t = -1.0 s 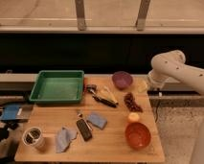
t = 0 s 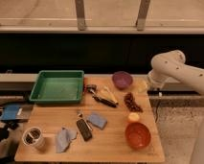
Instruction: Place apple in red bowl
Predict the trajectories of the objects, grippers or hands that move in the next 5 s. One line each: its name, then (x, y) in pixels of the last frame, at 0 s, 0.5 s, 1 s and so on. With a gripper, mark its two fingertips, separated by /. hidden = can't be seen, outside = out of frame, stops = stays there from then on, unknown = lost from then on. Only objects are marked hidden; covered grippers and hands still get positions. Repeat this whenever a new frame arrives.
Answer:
robot's right gripper: (141, 91)/(160, 86) (141, 91)/(160, 86) (141, 91)/(160, 86) (141, 91)/(160, 86) (131, 92)/(149, 85) (127, 96)/(145, 89) (128, 100)/(145, 93) (129, 111)/(147, 104) (127, 116)/(145, 110) (125, 121)/(142, 115) (127, 123)/(139, 119)

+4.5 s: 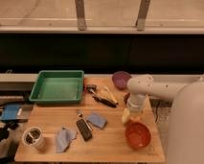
apple: (134, 118) (134, 117) (134, 117) (138, 117) (143, 118) (147, 120) (145, 130) (139, 135) (137, 136) (136, 136) (135, 136)
robot's right gripper: (125, 121)/(142, 115) (127, 123)/(139, 119) (131, 120)/(133, 120) (136, 112)/(137, 112) (144, 111)/(145, 111) (147, 118)/(148, 118) (144, 128)/(145, 128) (136, 134)/(142, 132) (126, 138)/(142, 130) (127, 136)/(145, 129) (131, 129)/(149, 122)

